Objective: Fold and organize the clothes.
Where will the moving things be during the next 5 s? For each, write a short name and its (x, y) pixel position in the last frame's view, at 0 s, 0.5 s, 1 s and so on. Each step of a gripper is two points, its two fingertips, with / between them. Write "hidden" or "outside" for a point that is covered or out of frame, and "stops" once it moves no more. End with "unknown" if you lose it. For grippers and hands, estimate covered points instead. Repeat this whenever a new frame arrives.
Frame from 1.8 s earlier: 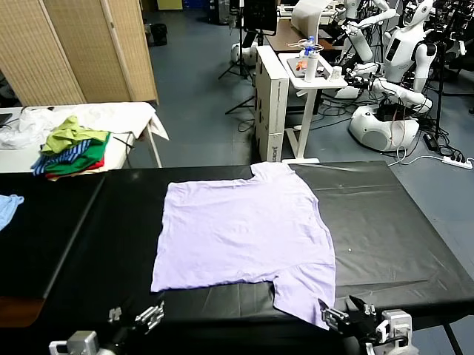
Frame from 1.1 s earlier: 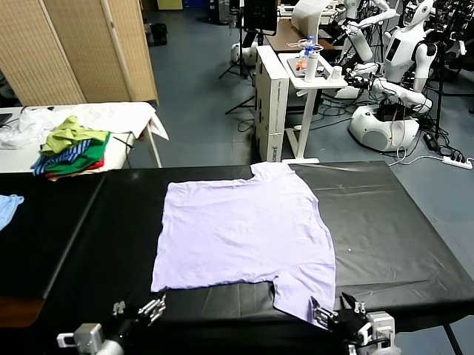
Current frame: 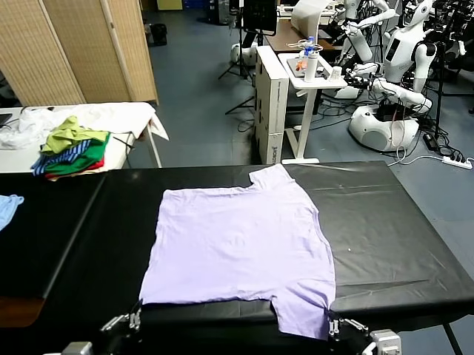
lavender T-shirt: (246, 250) (244, 237) (241, 227) (240, 221) (240, 221) (240, 221) (240, 222) (238, 227) (230, 240) (226, 246) (225, 248)
robot's left gripper: (143, 295)/(146, 294) (141, 266)/(143, 266) (145, 243)/(147, 243) (148, 238)/(151, 238) (138, 243)/(159, 242) (136, 261)/(166, 259) (143, 263)/(161, 261) (146, 267)/(149, 267) (132, 289)/(135, 289) (115, 299)/(130, 298) (105, 272)/(140, 267)
robot's right gripper: (317, 279)/(314, 279) (316, 237)/(314, 237) (309, 219)/(307, 219) (308, 223)/(304, 224) (332, 231)/(305, 237) (334, 244)/(310, 250) (324, 251)/(320, 252) (321, 264)/(319, 265) (319, 276)/(316, 276) (337, 269)/(307, 278) (325, 216)/(298, 223)

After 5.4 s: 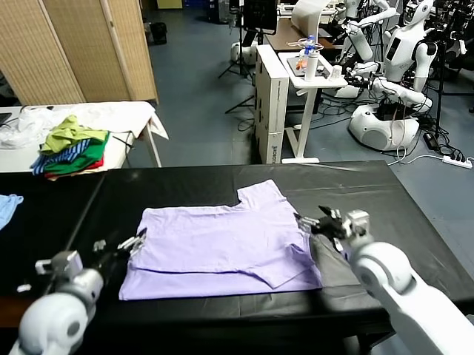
lavender T-shirt: (225, 248) (225, 248) (225, 248) (225, 248) (225, 248) (225, 247) (225, 248) (223, 254) (223, 260) stops
robot's left gripper: (121, 228)/(150, 225) (124, 214)/(150, 211) (134, 212)/(158, 209) (137, 211)/(161, 208) (149, 211)/(154, 210) (145, 205)/(150, 205) (142, 208)/(147, 207) (141, 224)/(146, 224) (132, 246)/(137, 245) (131, 263)/(136, 263) (106, 266)/(139, 263)
robot's right gripper: (309, 194)/(284, 200) (296, 188)/(273, 192) (295, 190)/(273, 194) (291, 192)/(272, 195) (281, 192)/(278, 193) (281, 182)/(279, 182) (292, 190)/(290, 190) (305, 213)/(303, 213) (302, 234)/(300, 235) (303, 241)/(299, 242) (320, 225)/(294, 233)

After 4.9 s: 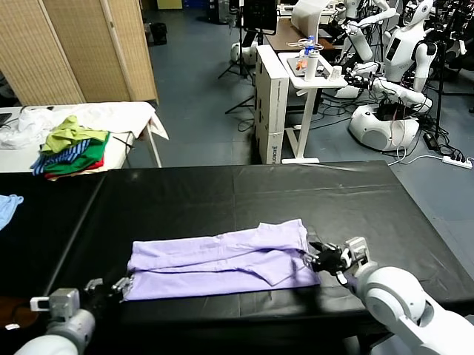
lavender T-shirt: (224, 263) (224, 263) (224, 263) (223, 263) (223, 261) (222, 259) (222, 259) (222, 259) (221, 259) (205, 261) (181, 263)
robot's left gripper: (115, 269)/(140, 267) (115, 246)/(145, 242) (120, 246)/(147, 241) (126, 247)/(150, 242) (137, 240)/(139, 239) (130, 238)/(140, 237) (119, 254)/(148, 248) (122, 261)/(149, 253) (135, 261)/(146, 257) (125, 254)/(129, 253) (76, 250)/(81, 250)
robot's right gripper: (318, 234)/(292, 244) (319, 211)/(294, 214) (310, 217)/(288, 219) (301, 219)/(295, 219) (303, 218)/(301, 218) (317, 217)/(292, 218) (332, 214)/(305, 216) (335, 218)/(307, 219) (335, 218)/(307, 220) (340, 219)/(311, 220) (338, 229)/(309, 230)

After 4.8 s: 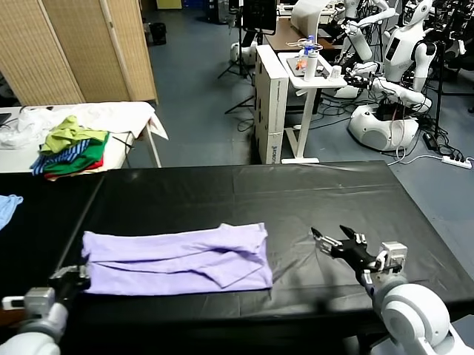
lavender T-shirt: (179, 263) (184, 263) (196, 260) (202, 260) (203, 260) (204, 260) (204, 261) (203, 261) (208, 262) stops
robot's left gripper: (92, 252)/(96, 252) (108, 245)/(112, 245) (180, 238)/(184, 237) (209, 234)/(212, 234) (216, 239)/(219, 239) (214, 241)/(242, 238) (156, 240)/(187, 235) (139, 248)/(170, 243) (141, 251)/(171, 245) (147, 256)/(175, 246) (149, 261)/(175, 251)
robot's right gripper: (340, 226)/(311, 227) (344, 236)/(314, 236) (350, 251)/(320, 251) (353, 255)/(323, 254) (347, 252)/(317, 251) (315, 243)/(287, 249) (257, 242)/(231, 258) (253, 247)/(230, 267) (263, 241)/(237, 257) (300, 227)/(271, 237) (314, 223)/(285, 232)

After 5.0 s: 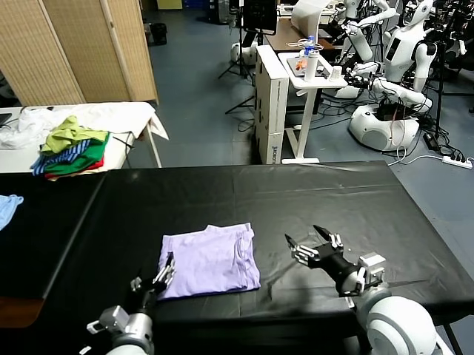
lavender T-shirt: (208, 262) (208, 262) (202, 262) (177, 264) (107, 264) (111, 255) (150, 264) (166, 270) (168, 271) (185, 270) (204, 267)
robot's left gripper: (149, 261)/(175, 251) (153, 264)/(177, 254) (166, 257)/(169, 256) (142, 255)/(146, 254) (71, 243)/(76, 243) (87, 225)/(92, 226) (178, 242)/(182, 242) (198, 250)/(229, 250) (149, 242)/(182, 241) (137, 244)/(171, 243) (134, 246)/(168, 244)
robot's right gripper: (314, 223)/(285, 232) (315, 223)/(285, 231) (317, 222)/(287, 230) (323, 223)/(294, 230) (318, 227)/(289, 233) (316, 231)/(288, 237) (319, 234)/(290, 240) (285, 245)/(258, 251) (235, 265)/(208, 275) (223, 271)/(220, 272) (256, 256)/(253, 257)

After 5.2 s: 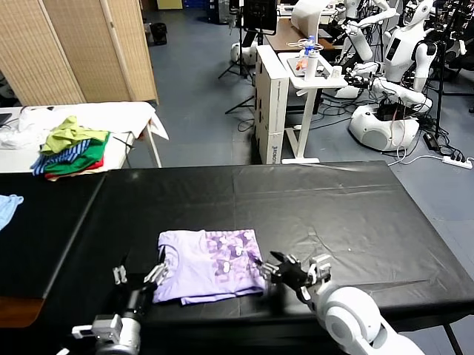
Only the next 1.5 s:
robot's left gripper: (134, 248)/(168, 246) (130, 255)/(164, 251) (121, 275)/(158, 273) (117, 296)/(154, 292)
robot's right gripper: (267, 251)/(253, 256) (287, 240)/(261, 248) (316, 236)/(287, 246) (348, 267)/(315, 273)

